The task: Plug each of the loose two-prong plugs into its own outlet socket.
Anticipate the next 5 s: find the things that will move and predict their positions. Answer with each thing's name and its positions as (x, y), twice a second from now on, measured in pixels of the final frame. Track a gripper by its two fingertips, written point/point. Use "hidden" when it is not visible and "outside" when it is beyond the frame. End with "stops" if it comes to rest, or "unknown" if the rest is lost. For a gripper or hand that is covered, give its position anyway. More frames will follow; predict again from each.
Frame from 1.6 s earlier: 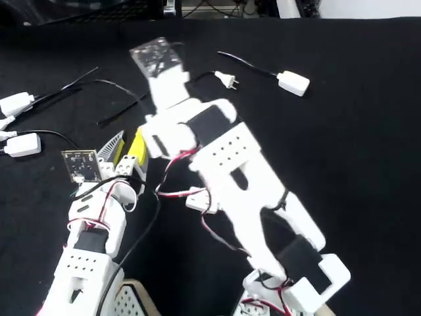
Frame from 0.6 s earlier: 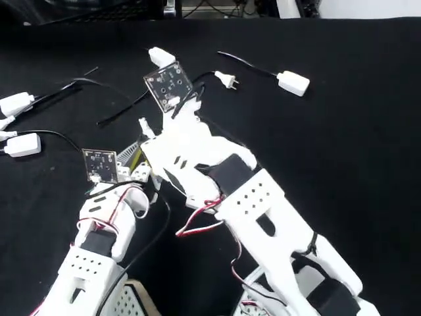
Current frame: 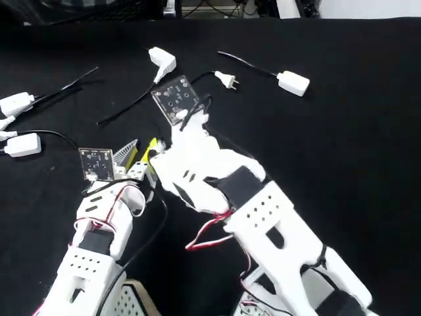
white two-prong plug with black cord: (143, 126) (147, 128) (151, 129) (149, 130) (143, 136) (146, 134) (155, 128) (172, 119) (167, 132) (175, 134) (176, 140)
left gripper: (137, 139)/(155, 138) (134, 136)/(151, 134) (130, 133)/(147, 130) (135, 136)/(152, 135) (139, 140)/(157, 141) (138, 139)/(155, 139) (130, 138)/(147, 137) (99, 141)/(116, 136) (85, 150)/(102, 144) (93, 149)/(110, 144) (96, 148)/(113, 144)
right gripper: (157, 151)/(165, 145) (162, 150)/(171, 144) (168, 148)/(176, 142) (163, 148)/(172, 142) (156, 157)/(164, 150) (157, 155)/(166, 149) (164, 151)/(173, 145) (181, 149)/(191, 144) (182, 162)/(192, 157) (188, 170)/(198, 165) (189, 181)/(198, 177)

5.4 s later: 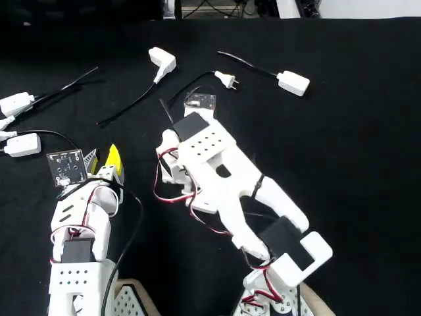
white two-prong plug with black cord: (180, 140) (182, 146) (185, 145) (185, 148) (185, 151) (187, 150) (188, 151) (186, 151) (183, 150) hidden hidden
white outlet socket with black cord: (220, 205) (220, 205) (220, 205) (220, 205) (220, 205) (220, 205) (220, 205) (219, 203) (218, 200) (217, 198) (217, 192)
right gripper: (191, 183)/(201, 180) (192, 188)/(202, 184) (193, 184)/(203, 181) (194, 187)/(204, 184) (194, 190)/(204, 187) (196, 190)/(206, 187) (197, 191)/(206, 188) (195, 191)/(204, 188) (191, 191)/(201, 187) (190, 187)/(201, 183) (187, 177)/(203, 172)

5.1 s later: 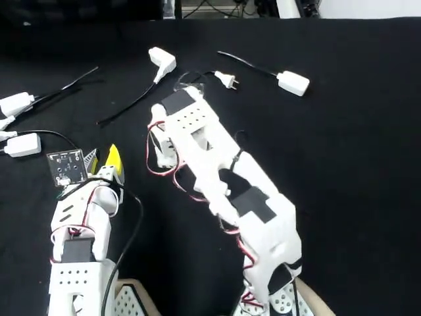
white outlet socket with black cord: (217, 191) (225, 190) (226, 190) (224, 187) (222, 175) (220, 129) (219, 116) stops
white two-prong plug with black cord: (209, 83) (209, 83) (209, 83) (209, 83) (209, 83) hidden (204, 67) stops
left gripper: (96, 148)/(113, 144) (96, 148)/(113, 144) (96, 148)/(113, 144) (96, 148)/(113, 144) (96, 148)/(113, 144) (96, 148)/(113, 144) (96, 148)/(113, 144) (96, 148)/(113, 144) (96, 148)/(113, 144) (97, 148)/(114, 144) (113, 150)/(129, 147)
right gripper: (187, 174)/(204, 169) (204, 181)/(218, 165) (208, 190)/(220, 172) (208, 189)/(217, 171) (205, 176)/(214, 159) (202, 128)/(213, 112) (201, 115)/(212, 99) (201, 117)/(216, 100) (228, 107)/(244, 89) (271, 93)/(289, 75) (289, 91)/(304, 71)

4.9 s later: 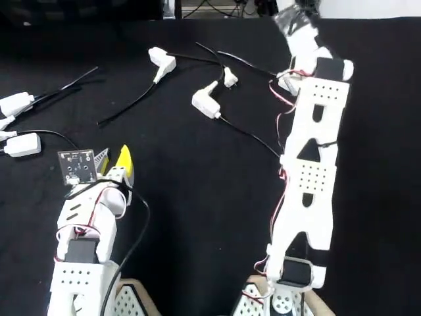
white outlet socket with black cord: (278, 76) (277, 77) (274, 80) (271, 83) (270, 60) (234, 87) (211, 134) (190, 183) (185, 192) (207, 180) (213, 175)
left gripper: (109, 148)/(125, 145) (120, 153)/(137, 151) (123, 153)/(140, 151) stops
right gripper: (288, 88)/(305, 68) (290, 97)/(302, 75) (286, 98)/(297, 79) (282, 101)/(293, 84) (280, 81)/(292, 64) (245, 106)/(256, 89) (221, 150)/(232, 133) (202, 199)/(211, 182) (198, 211)/(207, 194) (221, 197)/(230, 179) (228, 192)/(236, 170)

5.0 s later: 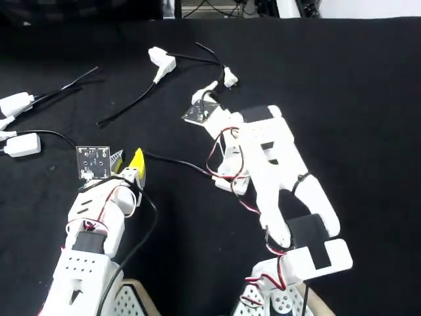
left gripper: (122, 149)/(139, 147) (122, 149)/(139, 147) (119, 149)/(136, 147) (77, 152)/(94, 146) (19, 172)/(35, 164) (22, 189)/(38, 184) (32, 167)/(50, 161) (25, 137)/(45, 128) (33, 137)/(57, 132) (38, 140)/(58, 138) (45, 136)/(55, 137)
right gripper: (229, 192)/(237, 170) (239, 126)/(251, 107) (246, 107)/(259, 89) (291, 111)/(303, 102) (329, 125)/(341, 126) (332, 128)/(343, 130) stops

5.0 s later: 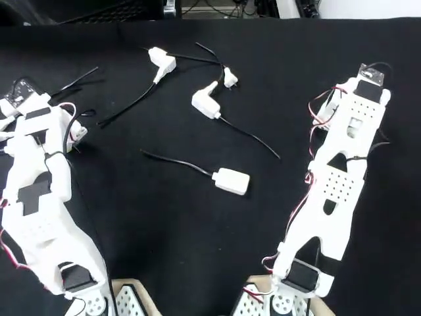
white two-prong plug with black cord: (29, 137) (29, 136) (47, 128) (82, 140) (121, 156) (160, 172) (158, 182) stops
left gripper: (45, 136)/(55, 137) (47, 134)/(53, 134) (73, 129)/(79, 129) (105, 153)/(111, 154) (137, 184)/(143, 186) (170, 216)/(174, 219) (172, 209)/(197, 224) (99, 178)/(143, 177) (73, 179)/(116, 170) (71, 172)/(116, 163) (71, 173)/(116, 165)
right gripper: (331, 128)/(343, 130) (331, 128)/(343, 130) (331, 128)/(343, 130) (331, 128)/(343, 130) (331, 128)/(343, 130) (331, 128)/(343, 130) (331, 128)/(343, 130) (327, 128)/(339, 129) (277, 129)/(289, 127) (174, 137)/(185, 129) (143, 161)/(155, 150)

